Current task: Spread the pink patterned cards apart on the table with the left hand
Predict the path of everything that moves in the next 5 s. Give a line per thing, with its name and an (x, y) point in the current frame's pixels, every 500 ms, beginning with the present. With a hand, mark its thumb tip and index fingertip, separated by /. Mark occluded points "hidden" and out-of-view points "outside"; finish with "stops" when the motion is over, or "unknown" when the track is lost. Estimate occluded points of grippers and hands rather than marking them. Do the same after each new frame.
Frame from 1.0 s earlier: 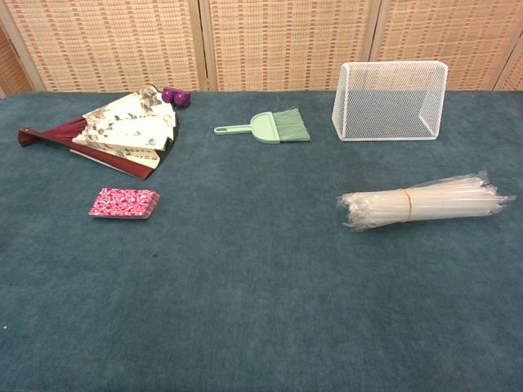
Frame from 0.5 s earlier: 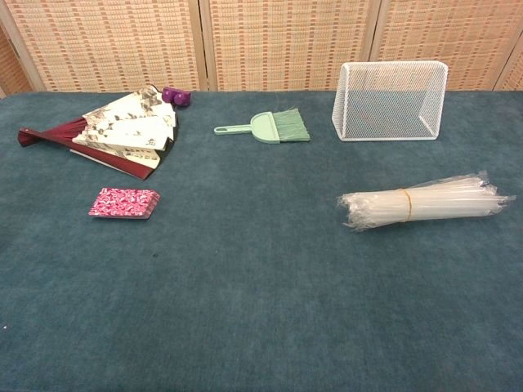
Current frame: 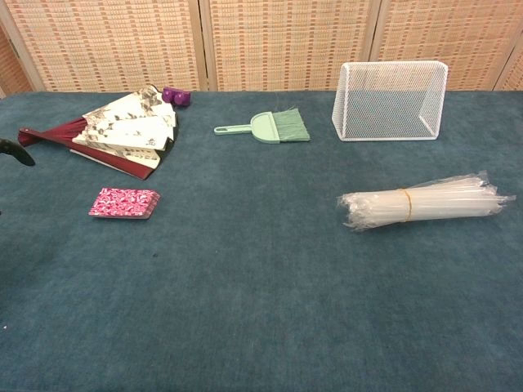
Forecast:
pink patterned card stack: (124, 203) (124, 203) (124, 203) (124, 203) (124, 203) (125, 203) (121, 197) (58, 190) (19, 214) (21, 216) hidden
left hand: (0, 213)/(34, 164) (92, 216)/(119, 173) (124, 220)/(141, 181) (124, 223)/(138, 187) (124, 221)/(137, 190) (123, 220)/(135, 193) (120, 214)/(133, 185) (56, 209)/(71, 177) (15, 232)/(34, 202) (34, 233)/(55, 185) (114, 228)/(132, 188)

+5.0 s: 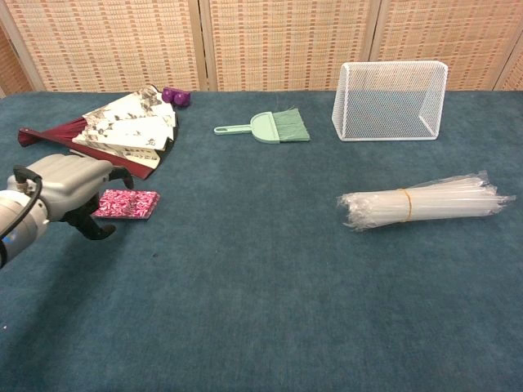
pink patterned card stack: (126, 204) (126, 204) (126, 204) (126, 204) (127, 203) (126, 203) (125, 203) (120, 201) (33, 214) (4, 237) (1, 249)
left hand: (114, 228)/(132, 188) (123, 224)/(137, 188) (120, 220)/(133, 191) (121, 220)/(135, 191) (123, 218)/(138, 189) (123, 219)/(138, 189) (122, 219)/(137, 190) (115, 218)/(131, 188) (33, 234)/(55, 198) outside outside

